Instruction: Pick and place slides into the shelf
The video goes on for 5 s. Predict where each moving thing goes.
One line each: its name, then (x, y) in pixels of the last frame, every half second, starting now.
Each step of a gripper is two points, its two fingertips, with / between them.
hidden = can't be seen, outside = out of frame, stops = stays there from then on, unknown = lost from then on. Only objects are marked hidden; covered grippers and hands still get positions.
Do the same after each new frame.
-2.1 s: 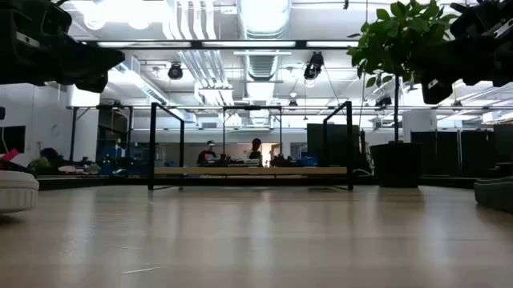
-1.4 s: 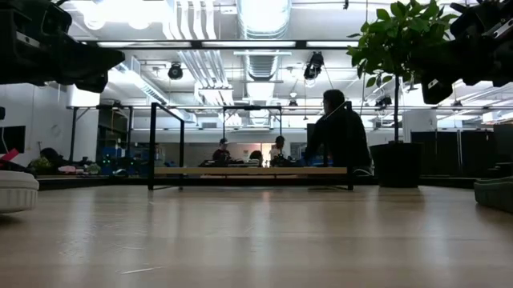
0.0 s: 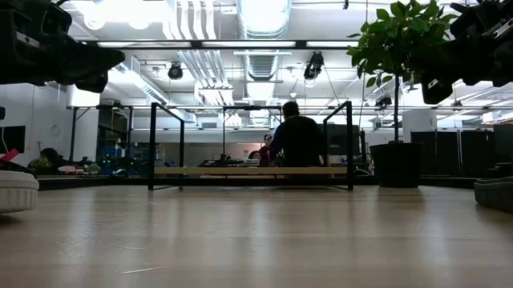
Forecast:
robot's left gripper: (120, 64)/(120, 64) (120, 64)/(120, 64) (120, 64)/(120, 64) (120, 64)/(120, 64) (120, 64)/(120, 64) (120, 64)/(120, 64) (120, 63)/(120, 63) (121, 52)/(121, 52) outside outside outside
robot's right gripper: (408, 59)/(408, 59) (408, 59)/(408, 59) (408, 63)/(408, 63) (410, 76)/(410, 76) (410, 76)/(410, 76) (408, 65)/(408, 65) (406, 68)/(406, 68) (406, 69)/(406, 69) (406, 61)/(406, 61) outside outside

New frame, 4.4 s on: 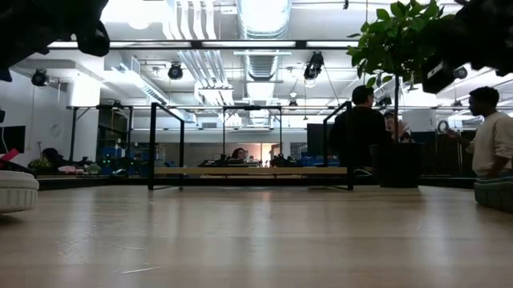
robot's right gripper: (425, 22)/(422, 26) outside outside outside outside outside outside outside outside outside outside

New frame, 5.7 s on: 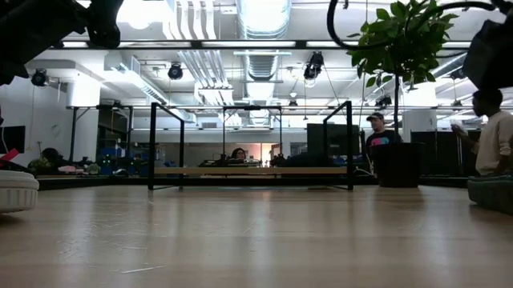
dark green slide sandal: (494, 194) (492, 186) (456, 150) (367, 74) (307, 35) (295, 40) (294, 36) (294, 36) (295, 33) (293, 29) (291, 28)
robot's left gripper: outside outside outside outside outside outside outside outside/(206, 28) (216, 13)/(209, 48) (238, 6)/(230, 42) (247, 25)/(241, 51)
robot's right gripper: outside outside outside outside (309, 5)/(309, 6) (298, 18)/(298, 18) (292, 18)/(292, 19) (289, 15)/(289, 16) (287, 16)/(287, 17) (286, 11)/(286, 11) (285, 6)/(285, 7)

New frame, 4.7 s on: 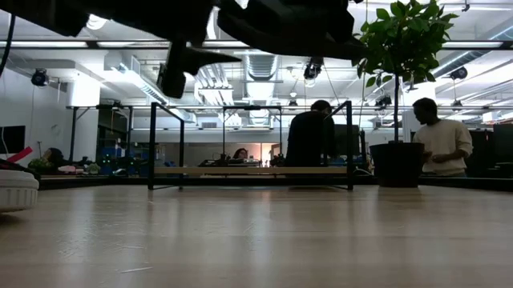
dark green slide sandal: (292, 28) (291, 28) (289, 27) (277, 17) (259, 16) (266, 22) (246, 21) (199, 54) (197, 81) (203, 98) (201, 110)
robot's left gripper: (245, 23)/(235, 56) (244, 30)/(243, 37) (245, 29)/(244, 33) (241, 18)/(241, 21) (226, 10)/(227, 12) (246, 16)/(247, 18) outside (184, 49)/(186, 50) (188, 75)/(189, 76) (189, 94)/(190, 96) (190, 112)/(191, 114)
robot's right gripper: (285, 5)/(285, 6) (285, 5)/(285, 6) (285, 5)/(285, 5) outside outside outside outside outside outside outside outside

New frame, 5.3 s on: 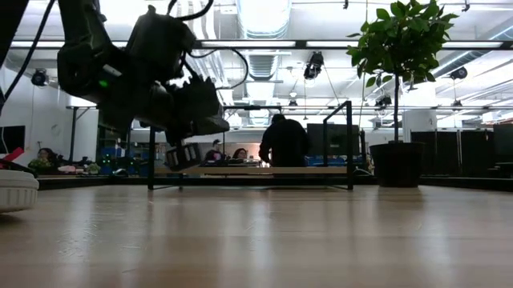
dark green slide sandal: (199, 117) (196, 121) (193, 125) (193, 130) (193, 138) (194, 150) stops
robot's left gripper: (188, 120)/(188, 123) (190, 125)/(190, 127) (184, 130)/(185, 132) (184, 139)/(184, 142) (185, 138)/(185, 144) (187, 132)/(189, 147) (188, 137)/(192, 154) (192, 141)/(199, 155) (184, 145)/(191, 157) (182, 146)/(186, 157) (194, 111)/(199, 115)

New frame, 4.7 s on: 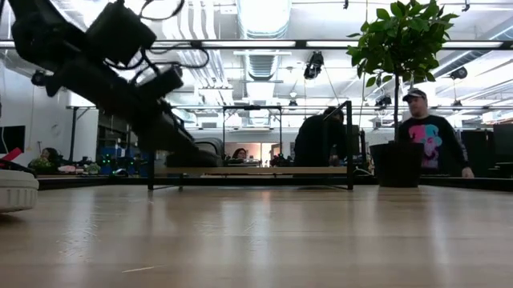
dark green slide sandal: (195, 154) (195, 154) (195, 154) (195, 154) (195, 154) (191, 154) (185, 155) stops
robot's left gripper: (190, 136)/(194, 144) (200, 90)/(204, 91) (230, 91)/(230, 91) (237, 114)/(237, 114) (232, 142)/(232, 142) (220, 148)/(220, 148) (211, 147)/(211, 147) (209, 135)/(209, 135) (227, 72)/(227, 72) outside outside
robot's right gripper: outside outside outside outside outside outside outside outside outside outside outside/(326, 2)

